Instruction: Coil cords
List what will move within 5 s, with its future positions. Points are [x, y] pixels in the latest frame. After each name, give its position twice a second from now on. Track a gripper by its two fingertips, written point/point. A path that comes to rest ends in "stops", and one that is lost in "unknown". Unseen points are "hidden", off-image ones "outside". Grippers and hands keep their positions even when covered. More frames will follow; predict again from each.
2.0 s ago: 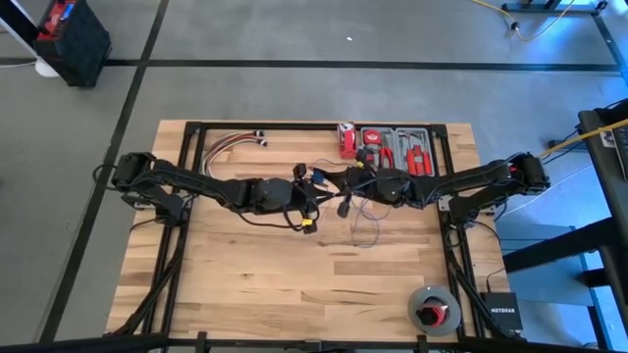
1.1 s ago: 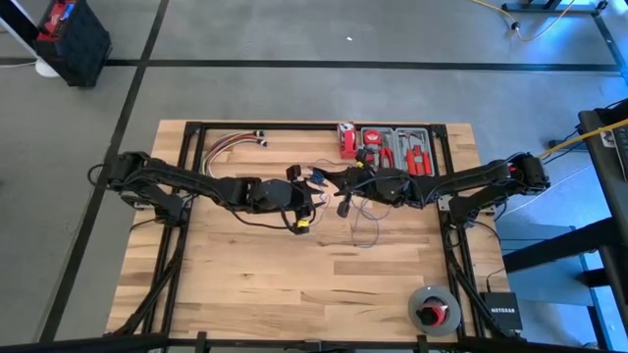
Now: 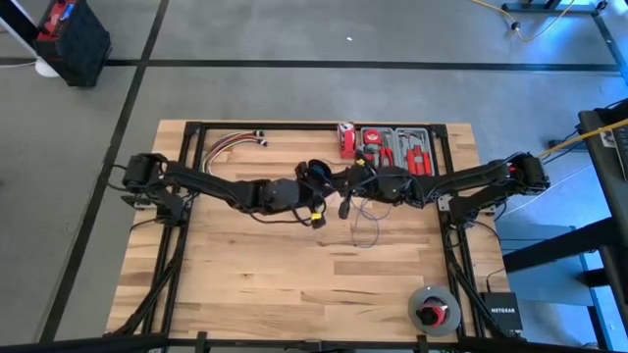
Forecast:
blue wire spool: [318, 175] [320, 181] [328, 183] [330, 182] [324, 189] [322, 190] [321, 190] [321, 191] [321, 194] [321, 196] [328, 180]
robot's left gripper: [335, 186]/[335, 186] [321, 197]/[321, 197] [322, 196]/[323, 197] [319, 195]/[319, 200] [315, 191]/[316, 198] [315, 196]/[315, 197] [314, 196]/[315, 196] [315, 196]/[315, 196] [315, 202]/[315, 202] [313, 204]/[313, 204] [308, 205]/[309, 213]
robot's right gripper: [319, 180]/[319, 180] [325, 178]/[325, 178] [333, 175]/[333, 175] [337, 180]/[337, 180] [330, 187]/[330, 187] [328, 188]/[328, 188] [337, 186]/[338, 178] [328, 190]/[329, 181] [324, 194]/[325, 185] [324, 192]/[324, 191] [338, 173]/[339, 173]

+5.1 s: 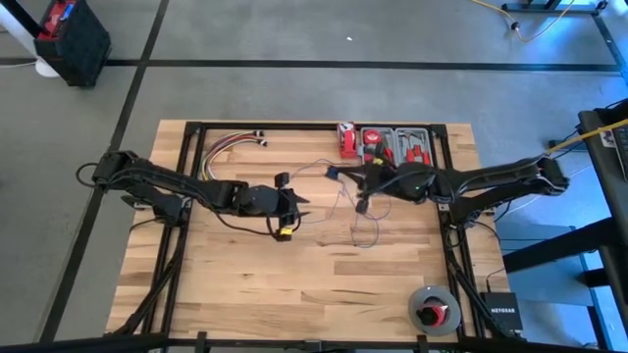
robot's left gripper: [309, 201]/[310, 210] [330, 190]/[331, 198] [337, 190]/[339, 198] [338, 192]/[339, 196] [322, 179]/[322, 179] [293, 160]/[293, 160] [294, 152]/[294, 152] [309, 170]/[309, 170] [330, 177]/[330, 177] [339, 188]/[339, 188] [331, 190]/[331, 190]

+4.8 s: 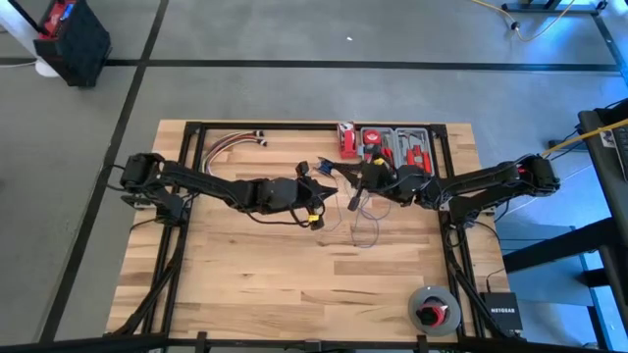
blue wire spool: [325, 167] [332, 169] [337, 172] [337, 172] [337, 172] [336, 174] [336, 177] [333, 180] [332, 183] [328, 179] [327, 177]
robot's left gripper: [336, 190]/[336, 190] [323, 195]/[323, 195] [336, 209]/[336, 209] [350, 204]/[350, 214] [353, 202]/[354, 206] [333, 188]/[333, 189] [310, 185]/[310, 185] [305, 179]/[305, 179] [306, 172]/[306, 172] [318, 188]/[318, 188] [322, 186]/[322, 186]
robot's right gripper: [334, 164]/[334, 164] [344, 166]/[344, 166] [345, 169]/[345, 169] [345, 169]/[345, 169] [345, 169]/[345, 169] [344, 173]/[344, 173] [344, 174]/[344, 174] [339, 178]/[339, 178] [340, 177]/[340, 177] [335, 175]/[336, 175] [335, 174]/[335, 174]

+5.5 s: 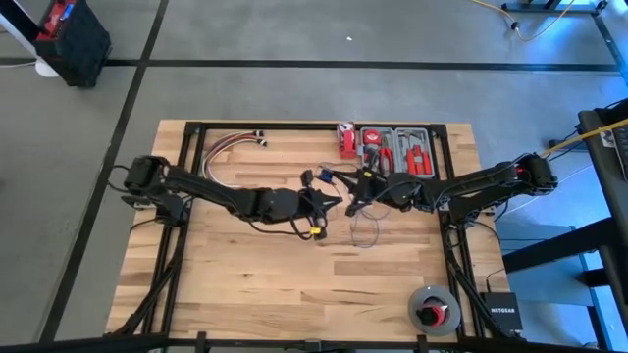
blue wire spool: [326, 176] [332, 178] [338, 180] [339, 181] [339, 181] [339, 185] [338, 184] [327, 171] [325, 172] [333, 171] [336, 165]
robot's left gripper: [342, 199]/[342, 199] [338, 190]/[338, 190] [337, 193]/[337, 193] [330, 196]/[330, 196] [318, 197]/[318, 197] [314, 187]/[314, 187] [297, 160]/[297, 160] [321, 175]/[321, 175] [335, 190]/[335, 190] [331, 190]/[331, 190] [330, 192]/[330, 192]
robot's right gripper: [333, 172]/[333, 172] [335, 170]/[335, 169] [348, 177]/[348, 177] [350, 180]/[350, 180] [350, 180]/[350, 180] [350, 182]/[350, 182] [345, 180]/[345, 180] [333, 167]/[333, 167] [332, 168]/[332, 168] [343, 170]/[343, 170] [344, 165]/[344, 164]

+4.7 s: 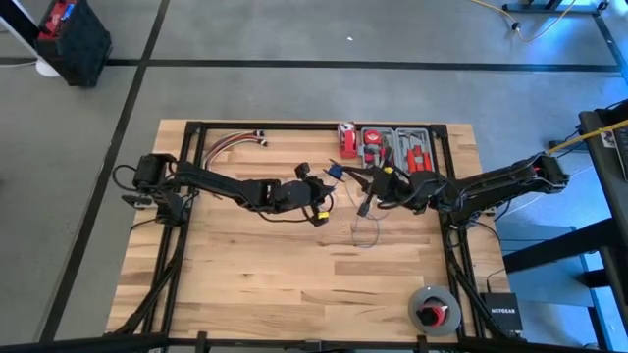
blue wire spool: [336, 171] [336, 162] [338, 162] [336, 181] [329, 183] [324, 181] [323, 180] [324, 180] [330, 181] [337, 181] [345, 181]
robot's left gripper: [330, 192]/[330, 192] [330, 192]/[330, 192] [322, 187]/[322, 187] [294, 166]/[294, 166] [304, 174]/[304, 174] [333, 197]/[333, 197] [336, 205]/[336, 205] [335, 202]/[335, 202] [333, 196]/[333, 196] [333, 195]/[333, 195] [327, 192]/[327, 192]
robot's right gripper: [345, 168]/[345, 168] [345, 159]/[345, 159] [345, 164]/[345, 164] [341, 181]/[341, 181] [336, 176]/[336, 176] [324, 180]/[324, 180] [325, 173]/[326, 173] [328, 173]/[328, 173] [338, 176]/[338, 175] [358, 154]/[358, 154] [359, 158]/[360, 158]

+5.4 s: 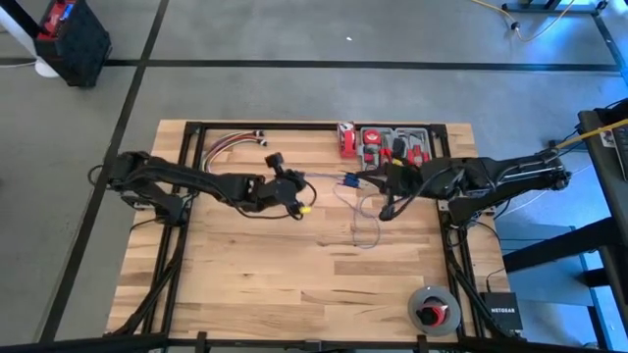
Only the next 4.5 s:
blue wire spool: [351, 180] [348, 180] [339, 179] [320, 177] [334, 170] [353, 151] [361, 150] [354, 170] [343, 183] [335, 186]
thin light-blue wire: [350, 203] [350, 206] [350, 210] [351, 211] [351, 208] [352, 201] [349, 201] [338, 201] [323, 200] [318, 201]
robot's left gripper: [303, 173]/[303, 173] [293, 171]/[293, 171] [321, 191]/[321, 191] [334, 205]/[334, 205] [335, 203]/[335, 203] [335, 204]/[335, 204] [331, 201]/[331, 201] [295, 177]/[295, 177] [277, 162]/[277, 162] [297, 173]/[298, 173]
robot's right gripper: [356, 176]/[356, 175] [357, 180]/[357, 179] [343, 175]/[343, 175] [326, 174]/[326, 174] [344, 163]/[344, 163] [366, 142]/[366, 142] [371, 140]/[372, 140] [362, 165]/[362, 165] [345, 179]/[345, 178] [329, 177]/[329, 177]

